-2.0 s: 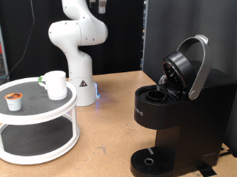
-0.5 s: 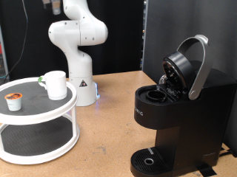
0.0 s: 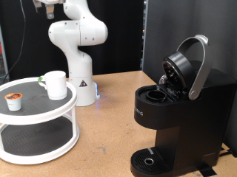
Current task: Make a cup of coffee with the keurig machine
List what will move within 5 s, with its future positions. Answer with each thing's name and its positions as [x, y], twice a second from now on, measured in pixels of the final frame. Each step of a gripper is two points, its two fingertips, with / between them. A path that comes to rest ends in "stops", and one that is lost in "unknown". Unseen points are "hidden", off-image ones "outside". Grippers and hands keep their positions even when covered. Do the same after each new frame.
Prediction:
gripper: [50, 16]/[43, 11] [46, 20]/[38, 16] [27, 32]/[23, 28] [24, 34]/[20, 30] [15, 41]/[15, 36] [12, 44]/[8, 38] [10, 48]/[5, 43] [12, 69]/[7, 62] [16, 84]/[10, 76] [15, 94]/[10, 86] [15, 101]/[11, 92]

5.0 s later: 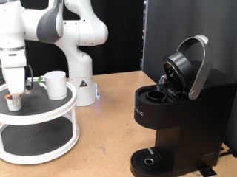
white coffee pod with orange top: [14, 102] [13, 101] [13, 96] [26, 87] [39, 79] [49, 73] [66, 74] [86, 76] [105, 73] [120, 71] [129, 67]
gripper: [15, 101]/[11, 92] [16, 103]/[12, 93] [15, 101]/[13, 95] [13, 89]/[11, 85] [12, 79]/[10, 75] [39, 74]/[38, 70] [50, 72]/[50, 68] [74, 72]/[75, 69] [86, 74]/[87, 70] [113, 69]/[111, 66] [122, 67]/[118, 65]

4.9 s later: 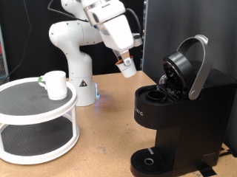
white coffee pod with orange top: [126, 67] [138, 69] [142, 70] [150, 75] [157, 81] [156, 83] [153, 87] [154, 91] [155, 94] stops
gripper: [121, 68]/[118, 66] [131, 64]/[126, 62] [143, 66]/[137, 64] [146, 68]/[139, 66] [155, 75]/[148, 72] [161, 78]/[153, 76] [159, 82]/[151, 78] [156, 87]/[148, 83] [158, 92]/[150, 88] [158, 96]/[150, 91] [163, 100]/[149, 92]

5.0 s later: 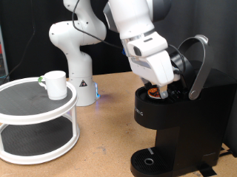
gripper: [163, 100]/[149, 92] [162, 92]/[150, 86] [157, 85]/[145, 79] [152, 66]/[139, 60] [149, 53]/[135, 48] [146, 46]/[131, 40] [144, 39]/[130, 35] [158, 32]/[144, 31] [181, 26]/[164, 25] [196, 24]/[178, 24] [203, 24]/[194, 24]

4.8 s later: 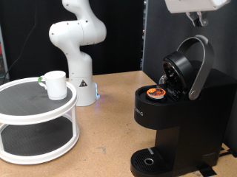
black Keurig lid with silver handle: [187, 68] [187, 68] [186, 68] [185, 67] [176, 70] [170, 77] [168, 83] [167, 86] [166, 88] stops
gripper: [200, 24]/[188, 24] [203, 29]/[201, 29] [208, 39]/[208, 39] [208, 39]/[208, 39] [194, 36]/[194, 36] [173, 42]/[173, 42] [155, 54]/[155, 54] [143, 69]/[143, 69] [137, 77]/[137, 77] [132, 92]/[132, 92] [132, 93]/[132, 93]

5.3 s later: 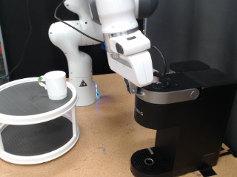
gripper: [132, 92]/[132, 92] [133, 90]/[133, 90] [131, 71]/[131, 71] [122, 63]/[122, 63] [103, 46]/[103, 46] [103, 38]/[103, 38] [102, 38]/[102, 38] [84, 32]/[84, 32] [81, 32]/[81, 32] [71, 32]/[71, 32] [66, 29]/[66, 29]

